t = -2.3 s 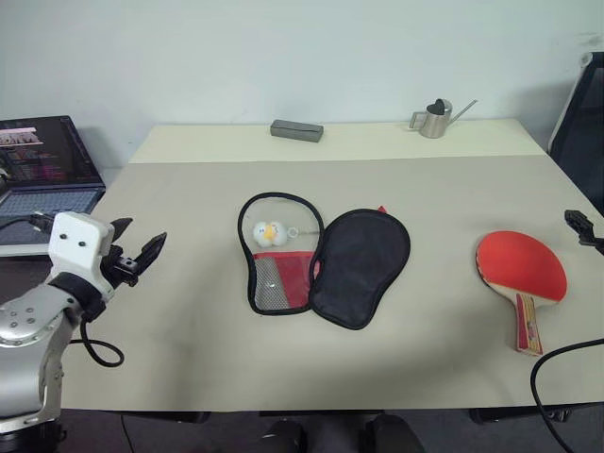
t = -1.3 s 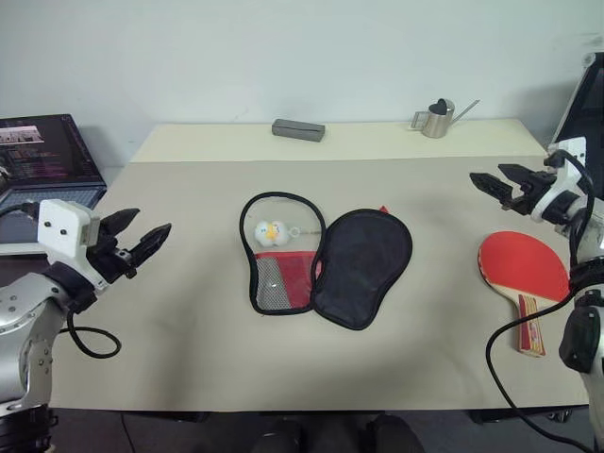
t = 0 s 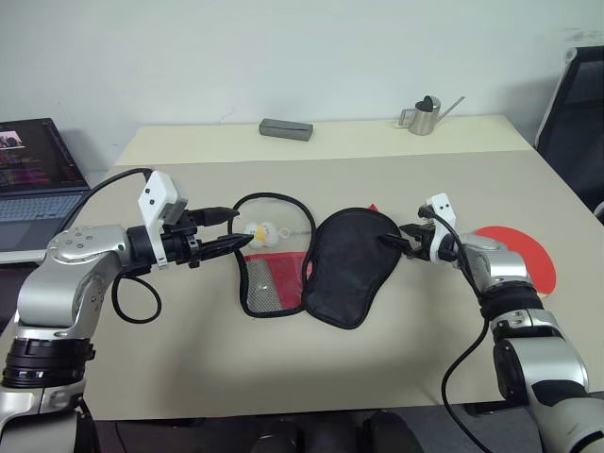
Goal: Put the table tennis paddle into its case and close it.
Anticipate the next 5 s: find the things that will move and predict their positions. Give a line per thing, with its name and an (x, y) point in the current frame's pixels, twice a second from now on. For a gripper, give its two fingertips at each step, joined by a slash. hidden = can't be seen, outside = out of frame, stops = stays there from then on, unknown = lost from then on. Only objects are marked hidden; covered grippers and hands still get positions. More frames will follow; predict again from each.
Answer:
red and black paddle case: (314, 262) (312, 264) (308, 262) (308, 259) (305, 258) (302, 258) (302, 260) (303, 261) (305, 261) stops
left gripper: (240, 212)/(255, 236) (240, 217)/(255, 240) (246, 232)/(259, 257) (249, 236)/(261, 261) (251, 237)/(263, 262) (256, 238)/(268, 263) (259, 237)/(271, 262) (262, 233)/(274, 257) (269, 231)/(280, 256) (282, 234)/(291, 260) (301, 238)/(306, 265)
right gripper: (377, 237)/(398, 227) (383, 234)/(394, 225) (382, 223)/(387, 213) (377, 217)/(381, 207) (365, 212)/(369, 204) (360, 212)/(364, 204) (358, 202)/(365, 195) (371, 203)/(386, 190) (382, 216)/(403, 198) (403, 240)/(428, 224) (466, 286)/(498, 273)

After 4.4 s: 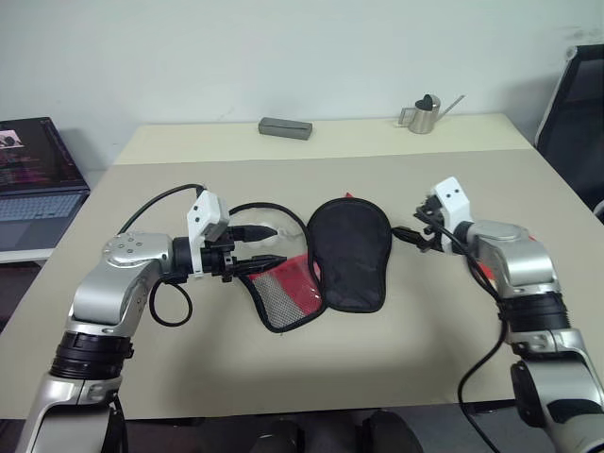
red table tennis paddle: (512, 277) (512, 277) (512, 277) (512, 277) (509, 275) (499, 272) (468, 238) (395, 216) (356, 232) (353, 241) (354, 238)
left gripper: (278, 233)/(288, 259) (297, 237)/(303, 264) (310, 240)/(314, 269) (316, 242)/(318, 272) (319, 240)/(318, 273) (313, 237)/(314, 270) (288, 229)/(293, 259) (259, 222)/(266, 250) (252, 222)/(260, 249) (253, 221)/(261, 248) (255, 219)/(264, 247)
right gripper: (391, 230)/(413, 214) (453, 277)/(484, 263) (488, 302)/(523, 292) (487, 301)/(517, 294) (489, 305)/(515, 298) (490, 303)/(511, 297) (467, 271)/(486, 266) (402, 248)/(419, 242) (366, 258)/(382, 252) (361, 264)/(377, 258) (358, 254)/(380, 246)

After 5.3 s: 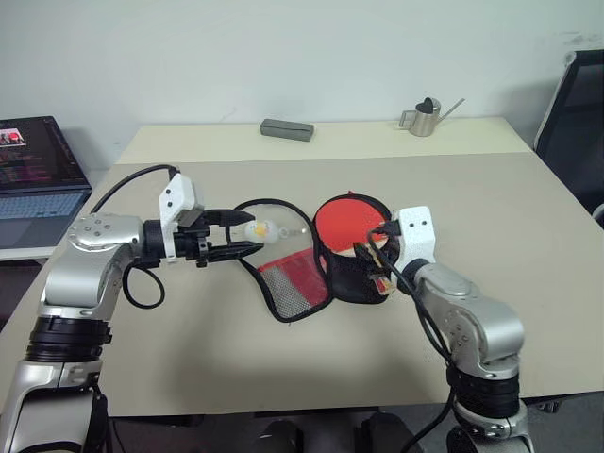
left gripper: (256, 217)/(264, 245) (267, 224)/(273, 252) (275, 228)/(279, 258) (274, 231)/(279, 260) (273, 233)/(277, 262) (270, 234)/(276, 263) (271, 234)/(276, 263) (247, 240)/(256, 264) (224, 245)/(236, 265) (212, 252)/(226, 269) (240, 240)/(252, 258)
right gripper: (354, 243)/(383, 231) (391, 261)/(418, 245) (400, 275)/(408, 266) (383, 287)/(390, 276) (368, 289)/(376, 277) (395, 275)/(403, 265) (381, 287)/(388, 275) (379, 278)/(386, 265) (376, 269)/(384, 255) (378, 264)/(386, 250) (391, 271)/(398, 258)

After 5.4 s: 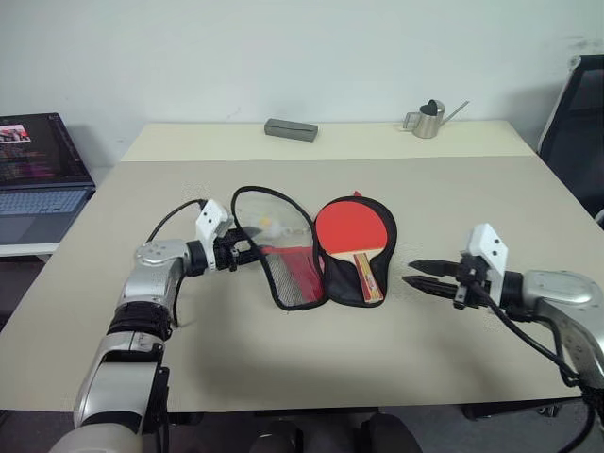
red table tennis paddle: (353, 243) (353, 243) (353, 243) (353, 243) (351, 243) (350, 242) (347, 242) (343, 242) (340, 240) (363, 247) (384, 269)
red and black paddle case: (316, 249) (351, 238) (354, 246) (354, 246) (353, 246) (351, 246) (348, 246) (344, 245) (342, 242) (365, 249) (385, 273)
white duck keychain zipper pull: (267, 226) hidden hidden (267, 226) (265, 228) (264, 228) (261, 229) (258, 229) (255, 229) (273, 225) (293, 227)
left gripper: (261, 230)/(273, 248) (327, 216)/(334, 238) (343, 223)/(350, 245) (301, 206)/(311, 231) (291, 199)/(303, 225) (285, 195)/(298, 221) (285, 194)/(298, 220) (284, 193)/(297, 219) (282, 198)/(295, 223) (281, 236)/(291, 262) (302, 266)/(306, 297)
right gripper: (401, 277)/(408, 264) (431, 283)/(438, 271) (428, 269)/(435, 257) (403, 267)/(424, 244) (382, 262)/(408, 250) (365, 261)/(391, 255) (362, 259)/(383, 256) (360, 258)/(376, 258) (359, 257)/(365, 261) (383, 263)/(389, 268) (405, 288)/(411, 292)

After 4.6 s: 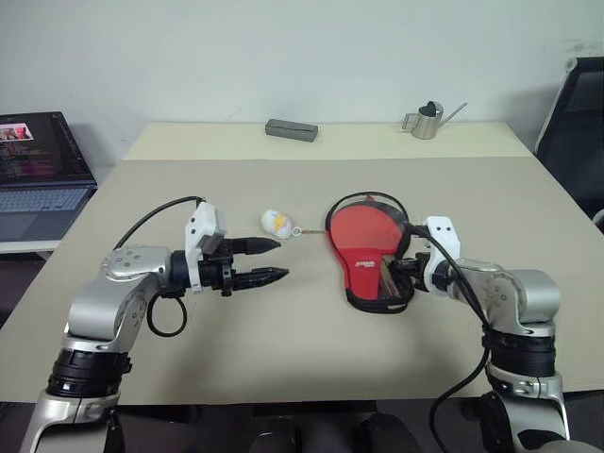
red table tennis paddle: (369, 248) (388, 274) (396, 293) (401, 310) (397, 325) (400, 324) stops
red and black paddle case: (371, 251) (389, 278) (398, 299) (403, 316) (401, 332) stops
white duck keychain zipper pull: (277, 225) (296, 227) (309, 233) (315, 239) (318, 245) (320, 246) stops
left gripper: (281, 244)/(290, 271) (307, 272)/(310, 303) (311, 295)/(309, 329) (311, 300)/(307, 335) (313, 301)/(310, 337) (312, 300)/(310, 336) (311, 297)/(310, 332) (285, 231)/(300, 252) (281, 233)/(298, 252) (296, 227)/(317, 247) (308, 222)/(331, 244)
right gripper: (389, 264)/(394, 269) (410, 293)/(415, 298) (421, 316)/(427, 321) (425, 333)/(430, 339) (424, 351)/(430, 356) (420, 321)/(448, 320) (412, 293)/(442, 277) (381, 279)/(403, 249) (375, 305)/(393, 277) (365, 308)/(384, 279) (361, 307)/(381, 279)

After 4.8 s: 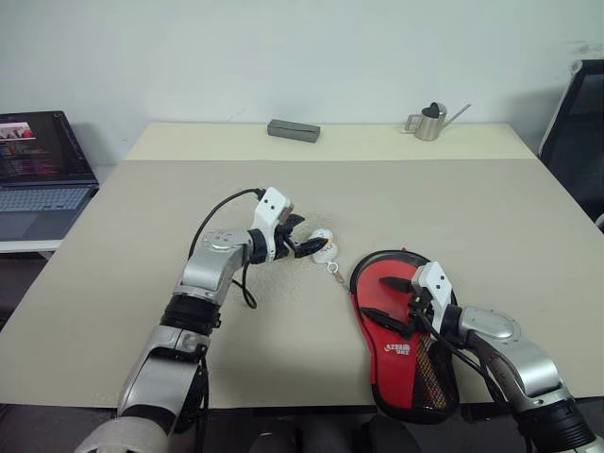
white duck keychain zipper pull: (323, 246) (325, 247) (328, 248) (330, 247) (334, 244) (337, 240) (341, 232) (349, 220) (369, 211) (384, 214) (392, 228)
left gripper: (306, 219)/(328, 240) (312, 227)/(336, 250) (319, 234)/(344, 260) (325, 242)/(345, 262) (327, 239)/(345, 256) (329, 237)/(345, 250) (332, 229)/(347, 240) (340, 218)/(354, 228) (360, 210)/(373, 219) (376, 211)/(388, 220) (387, 225)/(399, 237)
right gripper: (360, 308)/(379, 279) (363, 306)/(384, 279) (367, 304)/(390, 278) (368, 302)/(392, 277) (363, 300)/(388, 275) (358, 297)/(384, 273) (359, 298)/(386, 276) (360, 302)/(391, 282) (357, 307)/(389, 288) (354, 312)/(386, 293) (351, 315)/(384, 295)

